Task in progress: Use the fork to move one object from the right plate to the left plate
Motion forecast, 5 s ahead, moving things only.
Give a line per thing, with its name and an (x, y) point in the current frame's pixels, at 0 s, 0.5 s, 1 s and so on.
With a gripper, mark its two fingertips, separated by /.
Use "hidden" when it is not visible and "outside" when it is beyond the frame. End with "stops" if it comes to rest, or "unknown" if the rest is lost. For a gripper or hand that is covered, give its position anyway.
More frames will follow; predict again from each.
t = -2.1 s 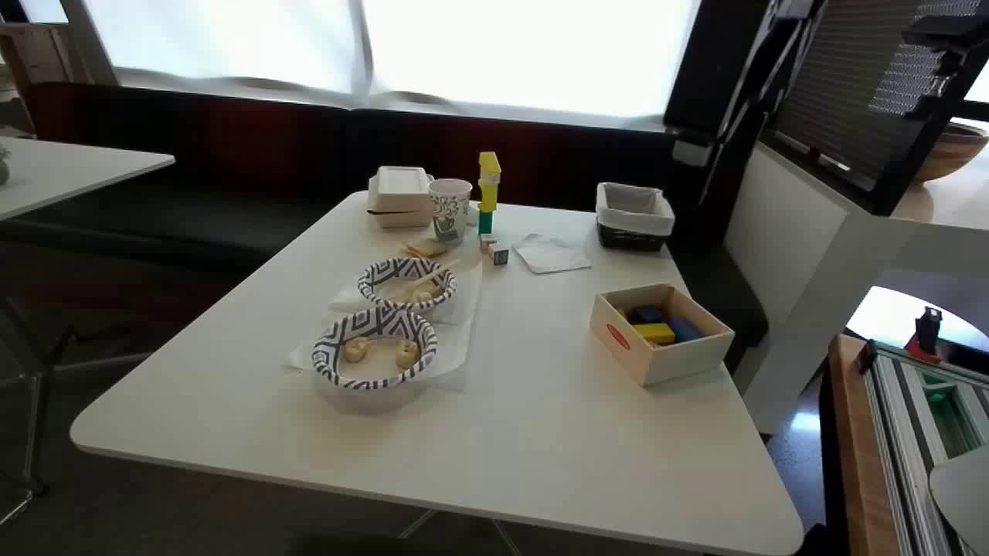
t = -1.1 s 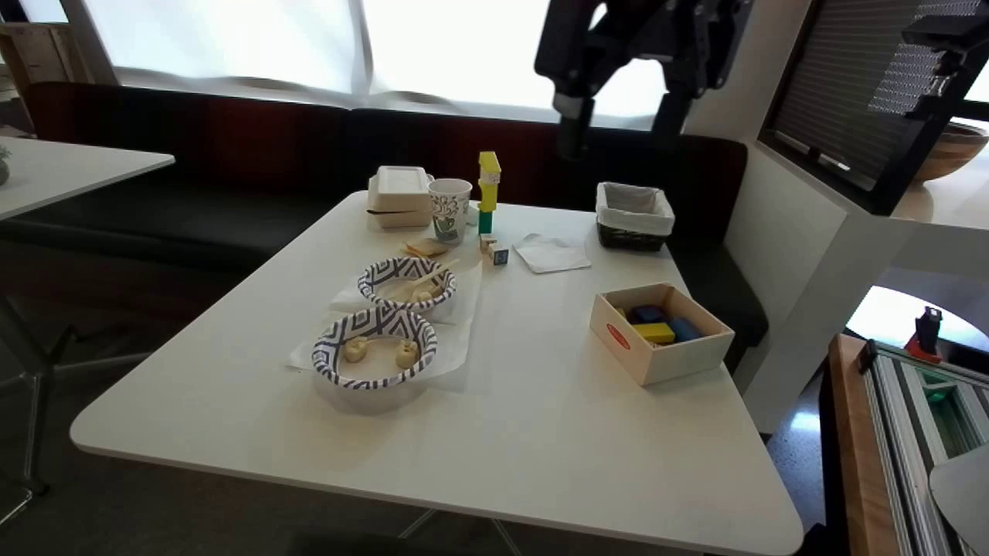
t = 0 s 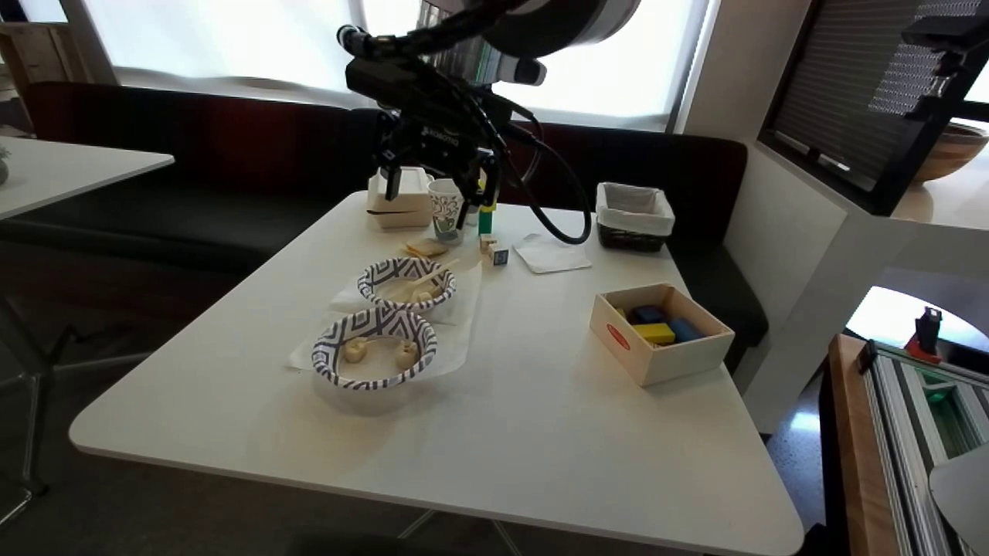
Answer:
gripper: (459, 224)/(395, 199) (459, 212)/(398, 187) (438, 237)/(386, 211) (426, 259)/(383, 231) (436, 270)/(398, 244) (435, 272)/(409, 254) (434, 275)/(420, 265) (436, 280)/(421, 269) (428, 274)/(423, 271) (415, 218)/(409, 214) (429, 204)/(422, 201)

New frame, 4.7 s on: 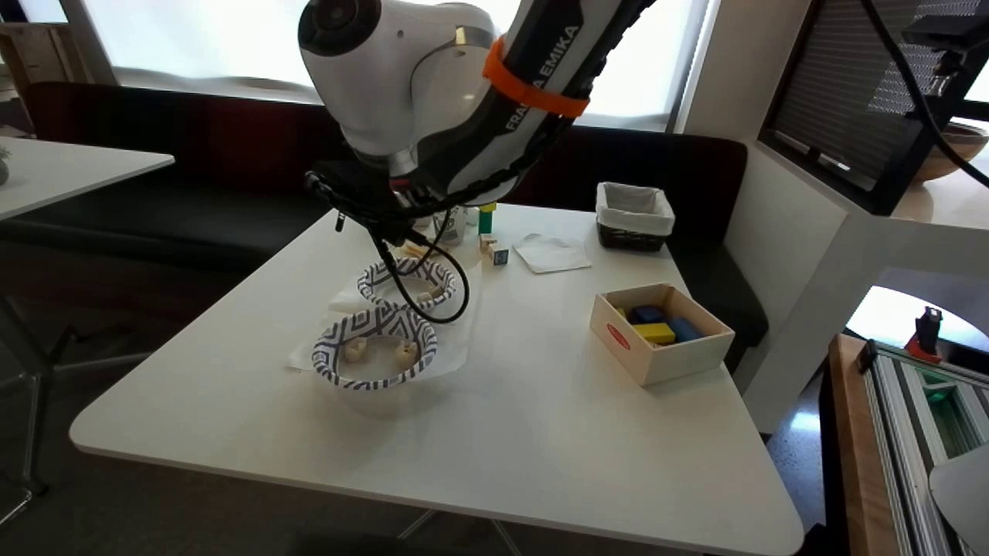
gripper: (424, 208)/(418, 204) (428, 206)/(422, 202) (433, 224)/(426, 221) (437, 220)/(431, 219) (439, 228)/(432, 226) (438, 225)/(430, 224) (438, 226)/(431, 226) (438, 226)/(431, 226) (431, 237)/(424, 237) (424, 246)/(417, 245) (423, 254)/(416, 254)

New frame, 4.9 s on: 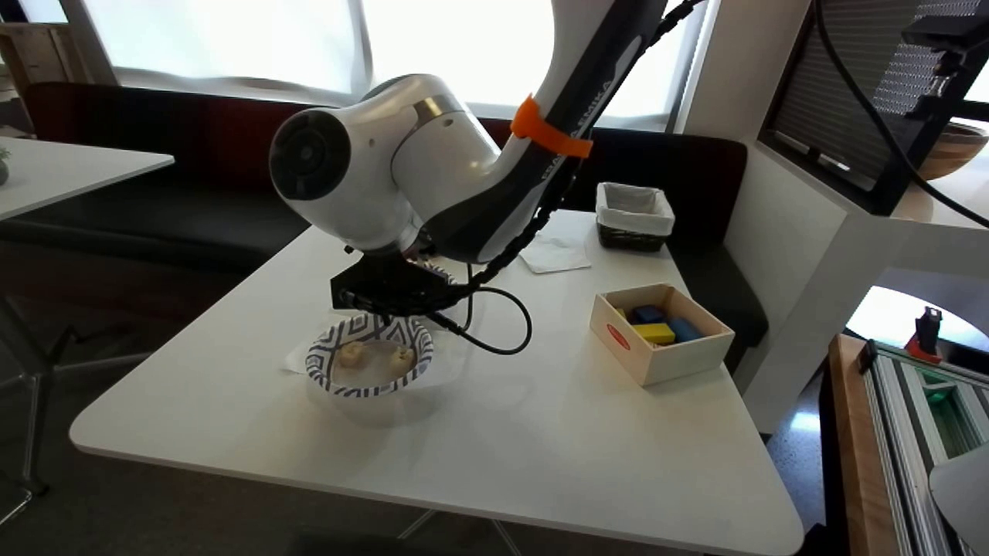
blue patterned paper bowl: (400, 292) (396, 295) (391, 298) (385, 300) stops
small beige food piece: (351, 357) (347, 362) (344, 367) (342, 372) (342, 375) stops
white paper napkin: (399, 298) (395, 300) (391, 303) (385, 305) stops
gripper: (423, 253)/(416, 253) (413, 264)/(405, 264) (411, 269)/(404, 269) (401, 274)/(394, 274) (396, 276)/(388, 275) (395, 275)/(388, 274) (396, 274)/(389, 274) (394, 275)/(387, 273) (394, 269)/(386, 268) (393, 270)/(386, 268) (391, 261)/(383, 261)

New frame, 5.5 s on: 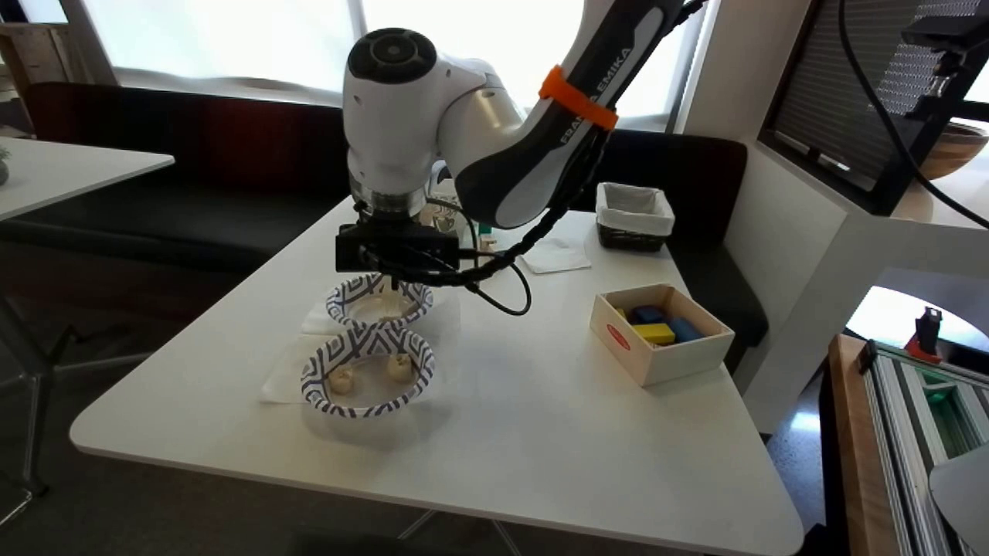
blue patterned paper bowl: (368, 372) (365, 386) (363, 391) (365, 394) (365, 395) (365, 397) (364, 395) (364, 390) stops
small beige food piece: (340, 381) (337, 393) (337, 397) (337, 400) (337, 401) (336, 405) (335, 401) stops
small beige food piece: (399, 368) (399, 380) (399, 385) (399, 388) (399, 388) (399, 390) (398, 387) stops
white paper napkin: (363, 369) (361, 380) (360, 386) (360, 389) (360, 389) (359, 392) (360, 390) (361, 385) stops
gripper: (393, 266)/(385, 266) (385, 280)/(377, 280) (385, 290)/(377, 291) (383, 287)/(375, 288) (388, 286)/(380, 286) (379, 302)/(371, 302) (377, 299)/(369, 299) (384, 291)/(376, 291) (389, 276)/(381, 276) (381, 275)/(373, 275) (363, 300)/(353, 300)

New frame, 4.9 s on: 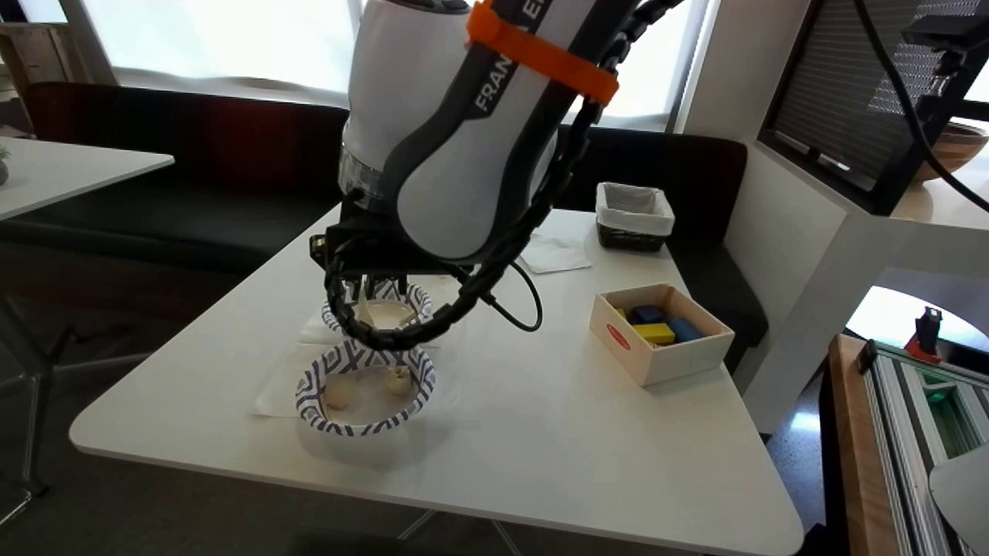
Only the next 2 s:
white plastic fork: (383, 290) (377, 320) (371, 349) (373, 361) (375, 374)
small beige food piece: (385, 320) (379, 349) (374, 378) (377, 389) (380, 399)
gripper: (366, 294)/(357, 294) (357, 305)/(347, 306) (355, 329)/(345, 331) (338, 346)/(329, 351) (349, 353)/(334, 365)

